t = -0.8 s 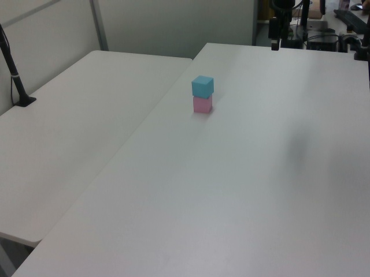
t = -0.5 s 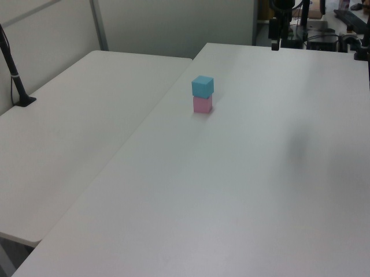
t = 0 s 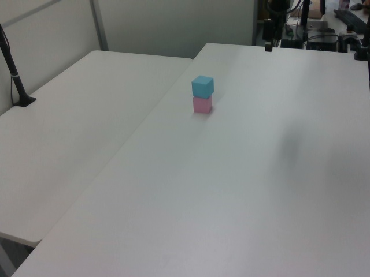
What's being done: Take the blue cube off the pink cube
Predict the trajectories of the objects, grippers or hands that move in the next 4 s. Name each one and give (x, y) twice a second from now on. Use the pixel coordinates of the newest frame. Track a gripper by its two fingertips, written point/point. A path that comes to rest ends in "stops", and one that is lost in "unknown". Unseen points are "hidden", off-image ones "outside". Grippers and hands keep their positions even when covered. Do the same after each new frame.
blue cube: (203, 87) (203, 87) (203, 87) (203, 86) (217, 71) (238, 62) (266, 74) (275, 78) (275, 78)
gripper: (278, 40)/(269, 51) (243, 52)/(232, 61) (215, 64)/(203, 73) (209, 78)/(198, 88) (203, 77)/(196, 83) (242, 61)/(238, 69) (271, 70)/(268, 78) (274, 68)/(269, 80) (275, 40)/(265, 47)

